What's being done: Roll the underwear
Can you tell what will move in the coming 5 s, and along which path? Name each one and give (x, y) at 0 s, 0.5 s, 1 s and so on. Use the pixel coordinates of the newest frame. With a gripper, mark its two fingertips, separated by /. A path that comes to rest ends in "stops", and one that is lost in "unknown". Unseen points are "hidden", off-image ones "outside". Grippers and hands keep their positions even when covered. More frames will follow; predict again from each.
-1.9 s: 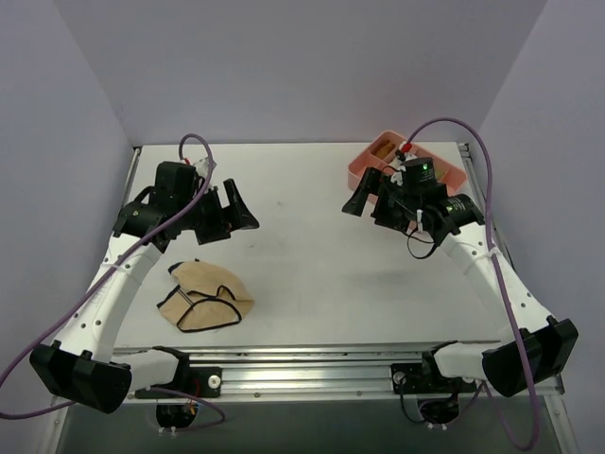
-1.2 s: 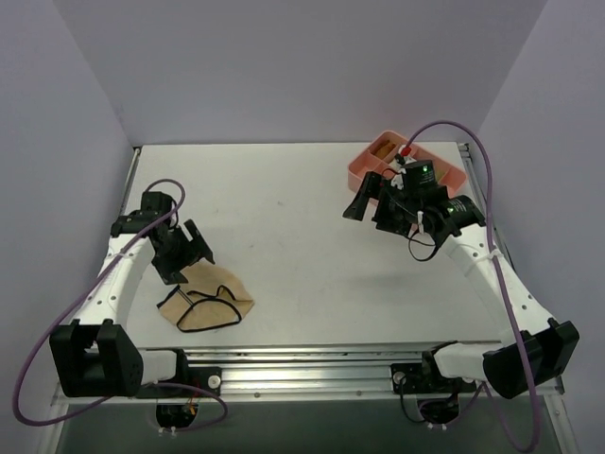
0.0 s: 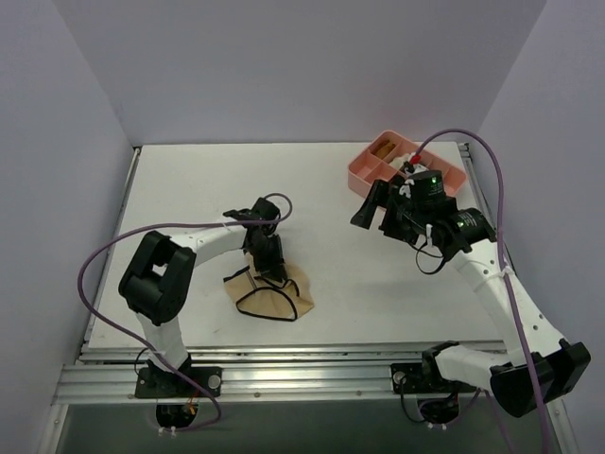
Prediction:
beige underwear with black trim: (270, 287) (272, 286) (274, 286) (275, 286) (281, 287) (286, 288) (281, 270) (279, 264) (279, 279) (275, 286) (277, 274)
robot's left gripper: (282, 280)/(285, 278) (219, 257)/(234, 246) (209, 291)/(221, 278) (215, 295)/(226, 281) (223, 288)/(233, 274) (244, 279)/(250, 269) (240, 263)/(240, 263) (237, 251)/(237, 251) (223, 261)/(223, 261) (215, 268)/(215, 268) (236, 236)/(236, 236)
robot's right gripper: (352, 220)/(384, 231) (308, 219)/(328, 222) (247, 243)/(262, 240) (249, 256)/(257, 254) (268, 254)/(271, 254) (273, 252)/(275, 252) (295, 223)/(298, 223) (325, 238)/(328, 238) (339, 249)/(342, 249) (333, 257)/(336, 257) (329, 244)/(332, 244)

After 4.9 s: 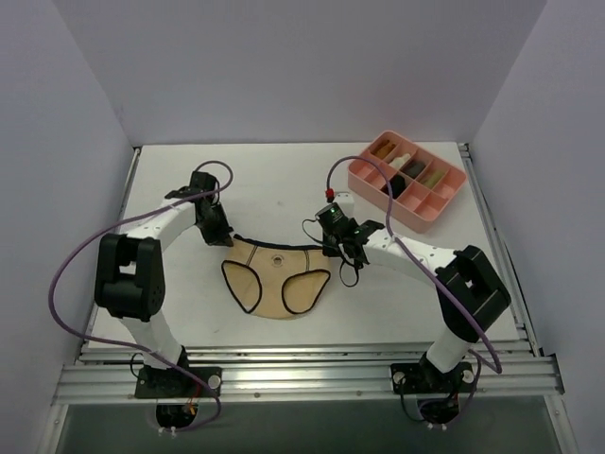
beige underwear with black trim: (276, 276) (283, 263) (283, 263) (285, 263) (289, 263) (293, 263) (294, 263) (294, 263) (300, 264) (314, 267) (326, 271)
robot's left gripper: (231, 244)/(231, 244) (245, 230)/(257, 226) (254, 274)/(267, 270) (248, 249)/(261, 244) (244, 241)/(256, 236) (263, 233)/(274, 229) (260, 230)/(273, 226) (255, 246)/(269, 242) (249, 238)/(262, 234) (269, 245)/(282, 242) (297, 251)/(307, 249)
robot's right gripper: (329, 247)/(331, 247) (335, 245)/(344, 245) (340, 246)/(349, 248) (337, 248)/(343, 249) (324, 271)/(328, 272) (325, 277)/(330, 278) (340, 246)/(348, 249) (346, 268)/(354, 271) (347, 268)/(350, 269) (375, 284)/(378, 285) (378, 274)/(380, 276)

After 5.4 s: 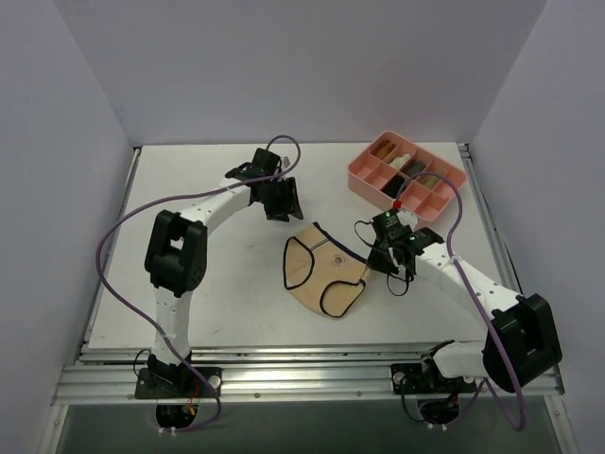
beige underwear with black trim: (325, 270) (325, 270) (327, 276) (326, 278) (324, 278) (321, 279) (314, 279) (307, 278) (305, 277) stops
robot's left gripper: (290, 219)/(302, 217) (297, 236)/(300, 235) (297, 257)/(297, 257) (297, 260)/(297, 260) (298, 261)/(298, 261) (297, 261)/(300, 260) (282, 267)/(296, 262) (267, 268)/(284, 263) (266, 261)/(284, 256) (268, 266)/(275, 264) (273, 267)/(273, 267)
robot's right gripper: (371, 265)/(373, 266) (366, 258)/(368, 259) (349, 250)/(351, 251) (317, 248)/(320, 249) (306, 249)/(308, 249) (298, 246)/(301, 247) (296, 247)/(301, 248) (296, 246)/(299, 247) (300, 248)/(303, 249) (309, 261)/(312, 262) (311, 289)/(314, 290)

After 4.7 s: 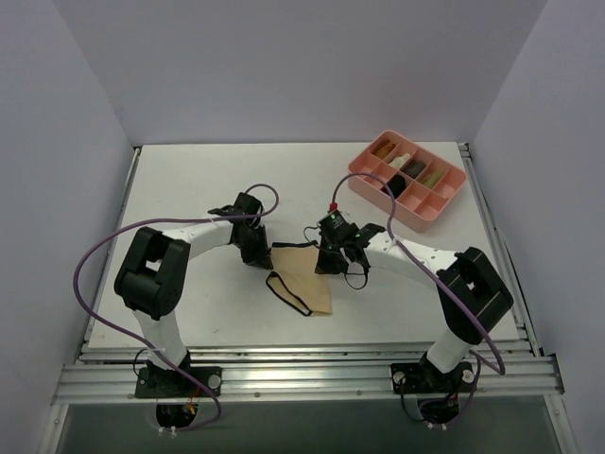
robot's left gripper: (271, 267)/(271, 267) (273, 267)/(273, 267) (261, 262)/(275, 255) (268, 259)/(279, 253) (277, 256)/(277, 256) (277, 239)/(277, 239) (275, 245)/(275, 245) (289, 245)/(289, 245) (291, 239)/(291, 239) (302, 237)/(302, 237) (305, 241)/(305, 241)
robot's right gripper: (315, 271)/(318, 272) (318, 308)/(321, 308) (314, 298)/(318, 298) (314, 283)/(319, 283) (296, 276)/(300, 276) (294, 268)/(297, 268) (305, 263)/(307, 263) (301, 261)/(304, 261) (309, 248)/(312, 249) stops

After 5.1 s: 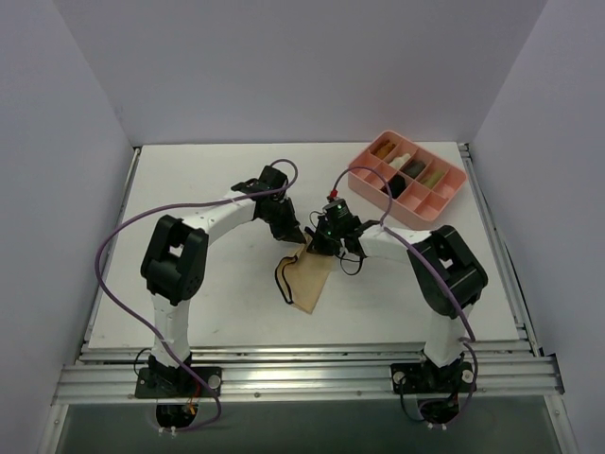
robot's left gripper: (305, 241)/(305, 241) (305, 241)/(305, 241) (316, 244)/(316, 244) (324, 252)/(324, 252) (329, 258)/(329, 258) (331, 259)/(337, 256) (329, 253)/(340, 248) (290, 246)/(301, 241) (284, 278)/(295, 275) (305, 290)/(308, 289) (310, 298)/(311, 298)
robot's right gripper: (308, 249)/(310, 250) (327, 249)/(329, 250) (337, 268)/(339, 269) (337, 269)/(339, 270) (336, 269)/(338, 270) (336, 269)/(338, 270) (346, 272)/(350, 274) (335, 257)/(345, 262) (333, 254)/(338, 257) (328, 250)/(338, 255) (317, 266)/(327, 272)

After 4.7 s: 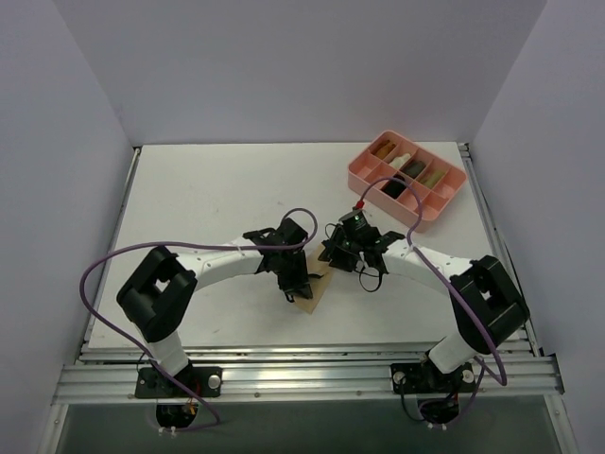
robot's left gripper: (309, 296)/(311, 295) (309, 297)/(309, 297) (306, 301)/(306, 301) (306, 301)/(306, 301) (305, 301)/(306, 301) (297, 256)/(299, 255) (295, 286)/(296, 286) (294, 289)/(295, 289) (294, 285)/(295, 285) (293, 286)/(294, 286) (297, 257)/(299, 256)
robot's right gripper: (320, 258)/(329, 263) (319, 268)/(329, 274) (320, 270)/(326, 273) (326, 268)/(328, 270) (328, 270)/(330, 271) (329, 272)/(331, 273) (328, 272)/(331, 273) (331, 264)/(338, 267) (334, 250)/(338, 252) (339, 253)/(344, 255) (326, 257)/(330, 258)

